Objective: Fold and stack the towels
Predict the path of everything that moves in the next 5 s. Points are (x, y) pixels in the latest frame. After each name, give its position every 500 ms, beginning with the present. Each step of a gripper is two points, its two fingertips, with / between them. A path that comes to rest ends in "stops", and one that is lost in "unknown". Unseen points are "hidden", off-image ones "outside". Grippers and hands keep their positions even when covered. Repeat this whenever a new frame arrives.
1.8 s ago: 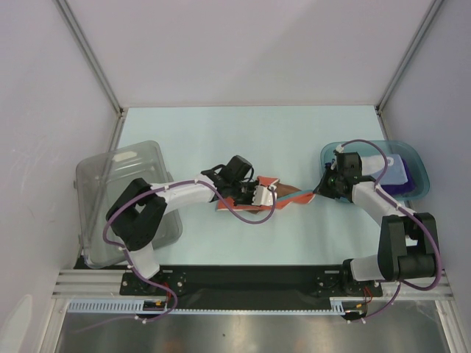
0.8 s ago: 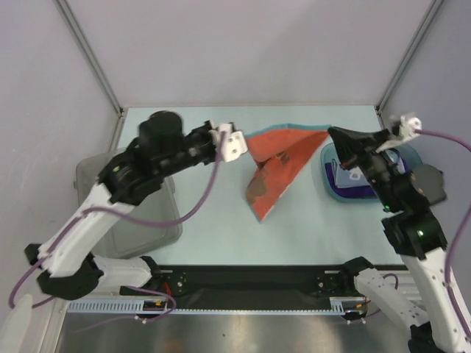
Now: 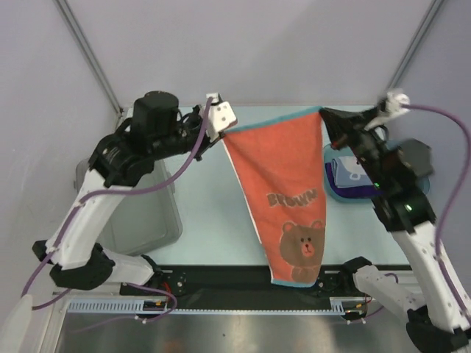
orange and brown bear towel: (287, 185) (262, 186) (264, 190) (266, 196) (267, 204) stops
robot's left gripper: (226, 135)/(226, 135) (229, 124)/(229, 124) (230, 125)/(230, 125) (229, 163)/(229, 163) (231, 196)/(231, 196) (234, 217)/(234, 217) (232, 226)/(234, 230) (232, 226)/(236, 230) (229, 226)/(235, 229) (229, 220)/(236, 222) (229, 229)/(234, 230)
robot's right gripper: (322, 108)/(322, 108) (279, 118)/(279, 118) (284, 112)/(284, 112) (295, 148)/(295, 148) (298, 183)/(298, 183) (302, 206)/(302, 206) (304, 214)/(306, 214) (303, 208)/(310, 210) (303, 224)/(307, 226) stops

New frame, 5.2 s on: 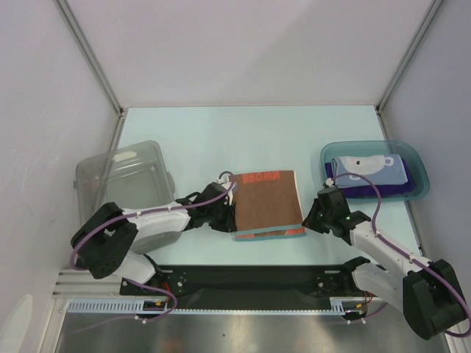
robot's left gripper: (232, 228)/(236, 229) (233, 227)/(233, 227) (233, 227)/(233, 227) (234, 228)/(234, 228) (235, 229)/(235, 229) (235, 225)/(235, 225) (236, 223)/(236, 223) (239, 227)/(239, 227) (236, 237)/(236, 237) (235, 238)/(237, 239) (235, 211)/(241, 213)
robot's right gripper: (303, 224)/(305, 224) (304, 224)/(304, 224) (303, 219)/(308, 222) (302, 222)/(307, 224) (305, 223)/(305, 223) (307, 215)/(307, 215) (307, 212)/(307, 212) (306, 216)/(306, 216) (308, 231)/(308, 231) (308, 230)/(310, 231) (304, 218)/(308, 220)

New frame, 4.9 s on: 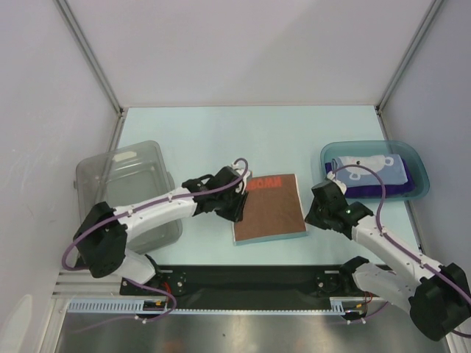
orange and brown bear towel: (268, 210) (268, 210) (267, 209) (267, 209) (267, 209) (267, 209) (267, 208) (266, 208) (266, 208) (266, 205) (259, 192)
robot's left gripper: (235, 215)/(241, 218) (232, 192)/(236, 193) (230, 189)/(234, 190) (232, 180)/(236, 181) (229, 185)/(233, 185) (229, 184)/(233, 185) (227, 176)/(232, 178) (226, 181)/(231, 184) (228, 180)/(232, 183) (230, 179)/(230, 179) (228, 159)/(228, 159)
robot's right gripper: (306, 219)/(310, 221) (302, 224)/(305, 225) (302, 223)/(304, 224) (296, 186)/(299, 187) (290, 181)/(291, 181) (290, 180)/(292, 180) (284, 170)/(291, 168) (286, 175)/(292, 174) (292, 174)/(295, 174) (293, 174)/(293, 174) (293, 165)/(293, 165)

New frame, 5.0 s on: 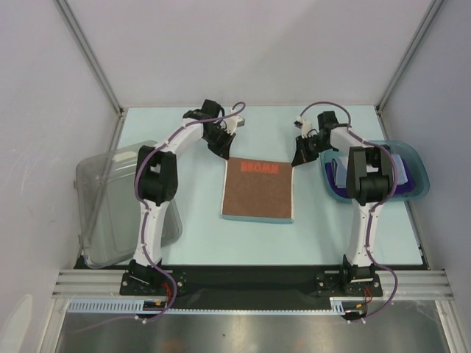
orange and brown bear towel: (258, 190) (258, 195) (257, 200) (257, 204) (257, 205) (257, 205) (258, 206) (257, 204) (257, 204) (256, 204) (262, 199)
robot's left gripper: (228, 159)/(228, 159) (224, 160)/(224, 160) (219, 185)/(219, 185) (220, 202)/(220, 202) (220, 211)/(221, 212) (226, 203)/(229, 205) (228, 216)/(231, 217) (231, 199)/(235, 200) (227, 197)/(232, 199) (225, 205)/(229, 206) (225, 207)/(229, 208)
robot's right gripper: (293, 165)/(293, 165) (293, 163)/(293, 163) (294, 184)/(294, 184) (294, 205)/(294, 205) (294, 212)/(296, 212) (290, 204)/(292, 204) (288, 212)/(290, 213) (287, 196)/(289, 196) (286, 192)/(298, 192) (283, 202)/(297, 205) (286, 206)/(286, 206)

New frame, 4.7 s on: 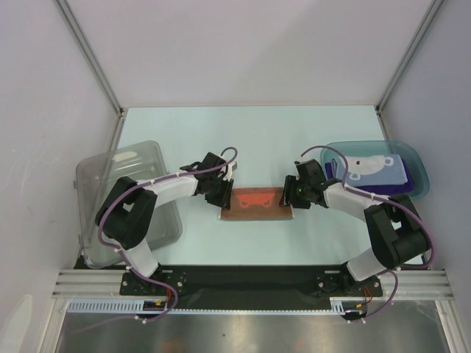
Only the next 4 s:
orange and brown bear towel: (256, 204) (267, 195) (288, 186) (330, 171) (362, 159) (364, 165) (366, 168) stops
robot's left gripper: (225, 207)/(229, 208) (223, 204)/(227, 205) (208, 164)/(214, 165) (209, 184)/(214, 185) (211, 181)/(216, 183) (212, 174)/(217, 175) (204, 120)/(226, 132) (200, 153)/(220, 168) (197, 158)/(216, 172)
robot's right gripper: (280, 204)/(291, 206) (288, 201)/(288, 201) (317, 174)/(317, 174) (364, 162)/(364, 162) (397, 147)/(397, 147) (393, 146)/(420, 153) (328, 121)/(354, 126) (315, 160)/(336, 165) (321, 163)/(343, 164)

